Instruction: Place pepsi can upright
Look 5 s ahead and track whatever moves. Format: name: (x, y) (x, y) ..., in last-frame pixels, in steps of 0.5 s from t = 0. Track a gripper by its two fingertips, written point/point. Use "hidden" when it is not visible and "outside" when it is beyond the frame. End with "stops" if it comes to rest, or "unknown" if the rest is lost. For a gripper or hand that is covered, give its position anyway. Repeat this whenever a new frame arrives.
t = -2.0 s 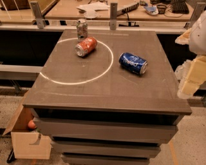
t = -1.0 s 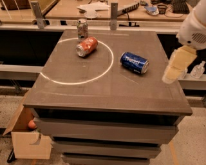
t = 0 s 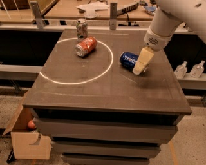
blue pepsi can: (134, 63) (133, 64) (134, 63) (129, 63) (123, 60) (115, 58) (105, 58) (105, 62) (108, 64) (112, 63) (112, 62)
robot gripper: (136, 73)/(143, 54) (125, 73)/(133, 54) (119, 71)/(127, 53) (115, 65)/(120, 52) (109, 60)/(113, 48) (103, 57)/(105, 45) (98, 58)/(98, 44) (99, 62)/(98, 47) (100, 64)/(98, 51) (106, 62)/(103, 48) (107, 61)/(105, 47)

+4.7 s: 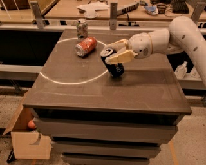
blue pepsi can: (112, 62) (113, 62) (108, 63) (102, 64) (96, 64) (96, 64) (99, 64) (96, 61) (93, 61) (94, 62) (91, 67)
robot gripper: (107, 61)/(105, 47) (107, 61)/(106, 47) (102, 61)/(101, 48) (95, 63)/(94, 49) (88, 64)/(87, 51) (89, 65)/(87, 51) (92, 64)/(90, 51) (89, 60)/(87, 47) (86, 60)/(85, 47) (87, 61)/(85, 48) (95, 67)/(90, 46)

